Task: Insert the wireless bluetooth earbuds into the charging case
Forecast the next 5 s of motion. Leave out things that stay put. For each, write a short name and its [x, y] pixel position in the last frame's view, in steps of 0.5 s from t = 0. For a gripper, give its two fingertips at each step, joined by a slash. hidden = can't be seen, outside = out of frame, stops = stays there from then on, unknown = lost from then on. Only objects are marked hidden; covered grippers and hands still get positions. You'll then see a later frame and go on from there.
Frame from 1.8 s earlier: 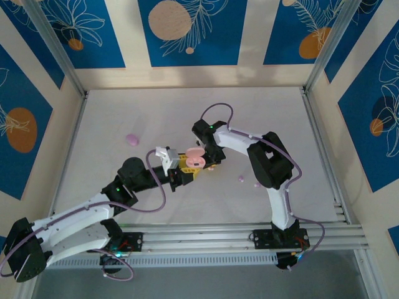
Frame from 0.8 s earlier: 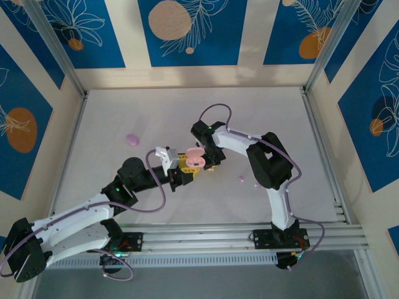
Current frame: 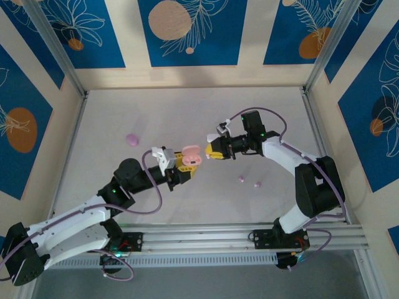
pink charging case: [191, 157] [190, 158] [197, 160] [199, 160] [199, 159] [199, 158] stops
robot's left gripper: [192, 158]/[196, 165] [190, 159]/[194, 166] [198, 162]/[201, 169] [200, 161]/[203, 168] [200, 161]/[203, 168] [199, 160]/[203, 167] [199, 158]/[202, 165] stops
robot's right gripper: [206, 151]/[207, 153] [211, 147]/[211, 148] [215, 147]/[215, 147] [206, 157]/[207, 156] [204, 156]/[205, 156] [205, 156]/[206, 155] [208, 153]/[209, 152] [205, 154]/[206, 153] [203, 153]/[204, 152] stops

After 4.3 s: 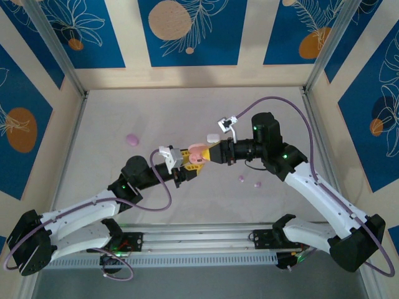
robot's right gripper: [202, 154]/[203, 153] [201, 154]/[203, 153] [201, 155]/[203, 153] [201, 155]/[204, 153] [201, 155]/[205, 152] [201, 154]/[205, 151] [202, 154]/[208, 151] [229, 139]/[236, 136] [243, 150]/[249, 156] [232, 147]/[239, 152] [234, 147]/[242, 151]

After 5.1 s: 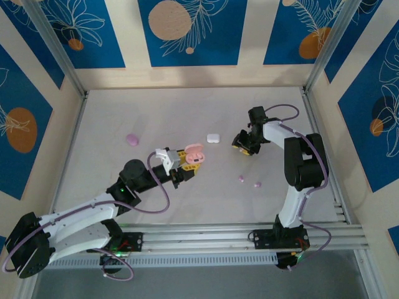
pink earbud: [243, 150] [243, 149] [243, 149] [243, 149] [244, 149] [244, 150] [244, 150] [245, 151] [239, 140] [225, 144] [204, 154]
robot's right gripper: [235, 146]/[243, 151] [238, 146]/[246, 150] [239, 144]/[246, 147] [239, 144]/[245, 146] [239, 146]/[246, 147] [241, 146]/[246, 147] [242, 148]/[246, 148] [243, 149]/[246, 149] [238, 136]/[240, 137] [223, 140]/[224, 141] [203, 150]/[204, 151]

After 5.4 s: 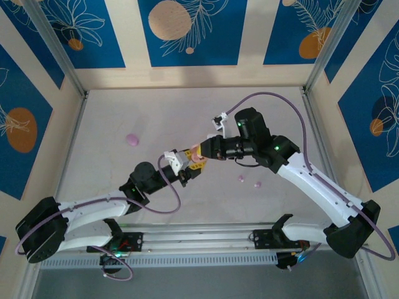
robot's left gripper: [200, 154]/[204, 161] [199, 153]/[204, 160] [199, 152]/[204, 159] [199, 152]/[204, 159] [199, 152]/[204, 159] [199, 152]/[204, 159] [201, 156]/[206, 163] [204, 160]/[207, 168] [202, 158]/[206, 166] stops
robot's right gripper: [197, 151]/[199, 151] [194, 152]/[196, 152] [192, 153]/[195, 152] [193, 153]/[198, 152] [193, 152]/[199, 152] [197, 149]/[203, 147] [212, 142]/[219, 142] [203, 145]/[211, 148] [204, 150]/[211, 152] [205, 153]/[210, 157] [200, 158]/[203, 162]

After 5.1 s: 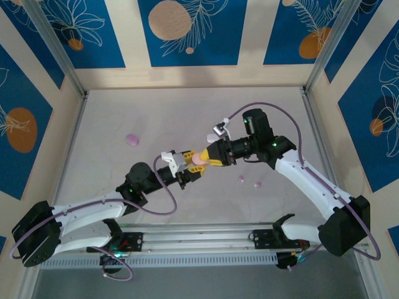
pink charging case: [201, 159] [204, 156] [222, 150] [232, 149] [232, 145] [229, 144] [231, 145] [233, 145] [233, 145] [233, 145] hidden
robot's left gripper: [202, 156]/[205, 164] [197, 152]/[205, 166] [186, 150]/[199, 165] [177, 148]/[196, 162] [169, 148]/[190, 160] [168, 148]/[188, 159] [169, 148]/[189, 159] [168, 148]/[188, 158] [148, 146]/[166, 146] [125, 144]/[137, 136] [126, 144]/[138, 136]
robot's right gripper: [201, 158]/[203, 161] [204, 156]/[205, 158] [223, 148]/[225, 151] [234, 148]/[237, 151] [232, 141]/[235, 145] [228, 142]/[231, 145] [229, 142]/[235, 147] [233, 142]/[240, 147] [234, 134]/[242, 139] [215, 138]/[223, 141] [201, 146]/[212, 145]

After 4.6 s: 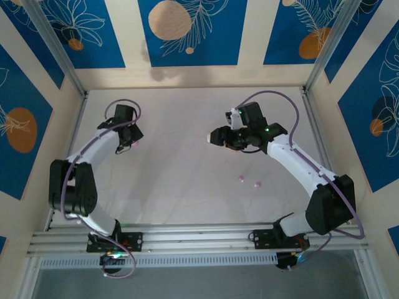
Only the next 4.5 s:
purple charging case: [132, 140] [132, 140] [132, 140] [132, 140] [145, 149] [169, 166] [191, 183] [192, 183] [191, 182] hidden
robot's left gripper: [123, 143]/[135, 135] [126, 144]/[138, 136] [126, 142]/[135, 135] [128, 142]/[135, 137] [135, 150]/[141, 145] [171, 170]/[179, 166] [186, 185]/[194, 180] [180, 180]/[194, 170] [136, 174]/[151, 162] [126, 173]/[141, 162]
robot's right gripper: [211, 140]/[220, 142] [201, 145]/[212, 145] [201, 146]/[212, 145] [201, 147]/[213, 146] [208, 150]/[219, 151] [228, 160]/[240, 165] [230, 167]/[242, 173] [220, 175]/[232, 179] [195, 187]/[208, 180] [188, 187]/[199, 178]

